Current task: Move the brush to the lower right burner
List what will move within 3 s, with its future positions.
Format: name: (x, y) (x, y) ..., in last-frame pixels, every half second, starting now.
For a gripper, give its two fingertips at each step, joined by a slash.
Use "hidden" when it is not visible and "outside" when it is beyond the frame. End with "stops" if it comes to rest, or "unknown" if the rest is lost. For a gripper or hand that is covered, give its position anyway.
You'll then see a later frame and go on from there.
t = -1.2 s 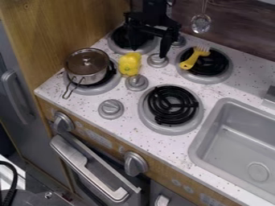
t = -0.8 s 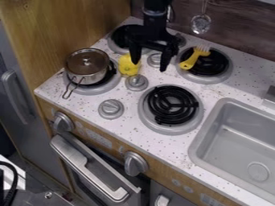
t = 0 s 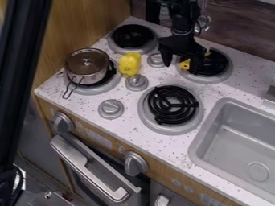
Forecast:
yellow brush with white bristles: (195, 57) (195, 57) (194, 58) (185, 69) (176, 80) (170, 95) (170, 98)
black robot gripper: (168, 67)/(192, 73) (174, 66)/(196, 73) (177, 68)/(192, 72) (167, 79)/(183, 84) (156, 90)/(174, 95) (152, 101)/(173, 104) (146, 84)/(174, 94)

